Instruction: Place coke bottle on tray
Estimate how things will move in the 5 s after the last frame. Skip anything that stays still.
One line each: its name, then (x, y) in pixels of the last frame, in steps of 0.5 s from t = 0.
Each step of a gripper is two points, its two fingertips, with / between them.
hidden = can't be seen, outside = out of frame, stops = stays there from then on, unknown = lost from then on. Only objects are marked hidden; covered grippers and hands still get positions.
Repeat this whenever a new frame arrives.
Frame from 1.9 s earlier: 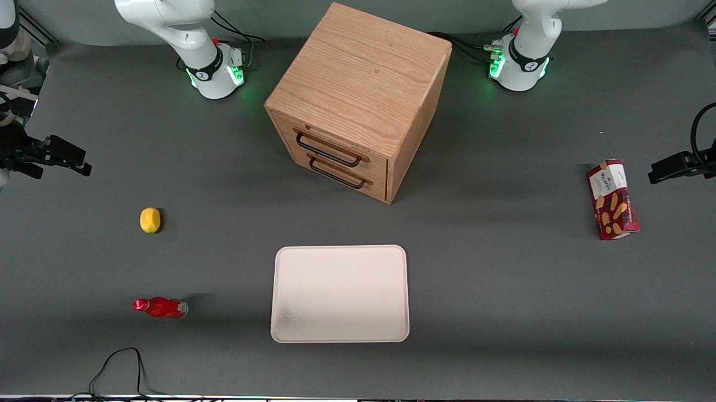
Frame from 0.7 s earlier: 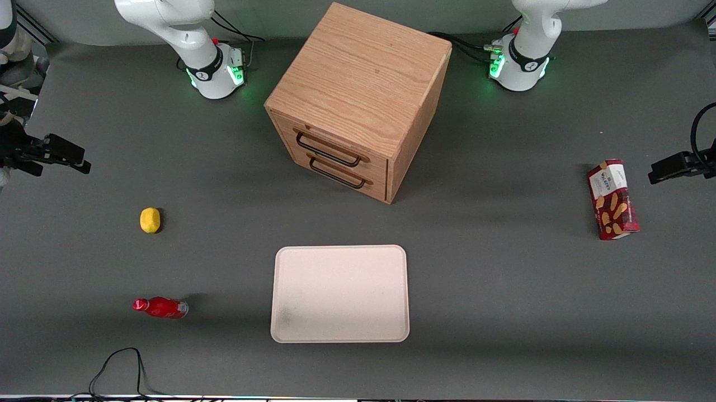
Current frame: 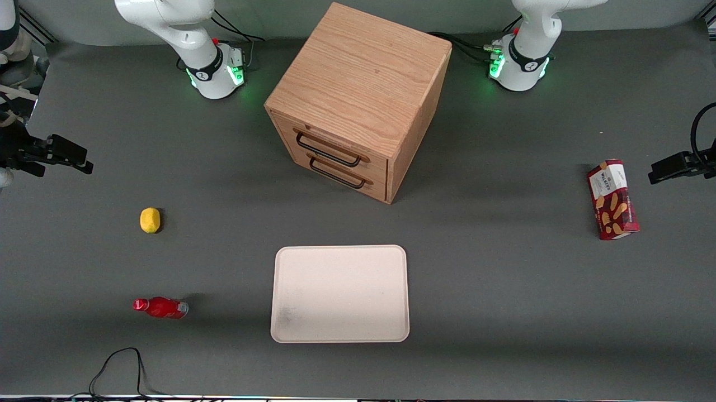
red coke bottle: (162, 307) (162, 307) (162, 307) (162, 307) (162, 307) (162, 307) (162, 307) (162, 307) (162, 307) (162, 303) (130, 284)
gripper: (46, 173)/(90, 171) (46, 225)/(92, 221) (49, 272)/(96, 266) (59, 285)/(102, 278) (97, 304)/(134, 298) (121, 306)/(156, 300) (124, 311)/(158, 305) (127, 312)/(160, 306) (142, 310)/(153, 308) (141, 307)/(153, 305) (101, 287)/(115, 283)

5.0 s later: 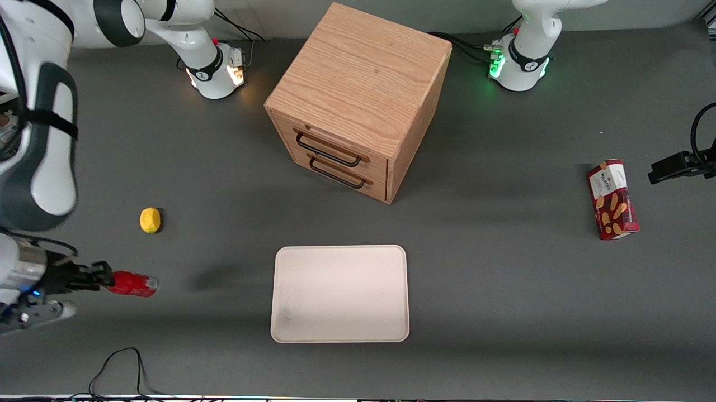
red coke bottle: (130, 284) (106, 253) (125, 242) (216, 231) (260, 238) (279, 274) (285, 297) stops
gripper: (100, 286)/(114, 283) (54, 242)/(70, 237) (90, 238)/(106, 232) (190, 223)/(206, 216) (236, 229)/(251, 224) (260, 271)/(274, 267) (267, 294)/(279, 290) (272, 296)/(284, 293) (272, 299)/(285, 294) (254, 304)/(290, 291) (203, 253)/(244, 244)

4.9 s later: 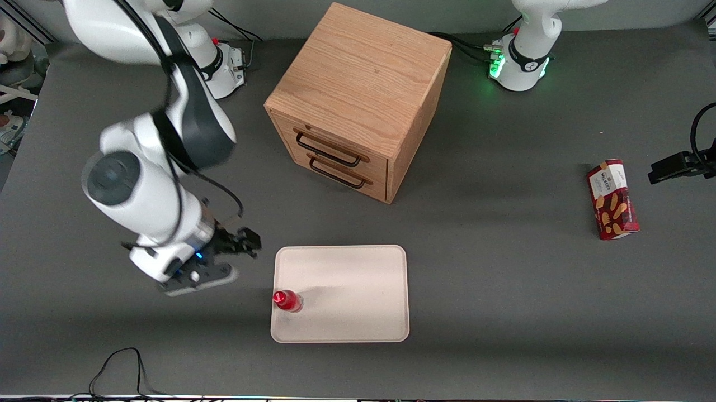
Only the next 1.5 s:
gripper: (213, 264)/(253, 255) (107, 200)/(152, 196) (43, 177)/(87, 173) (43, 177)/(86, 173)

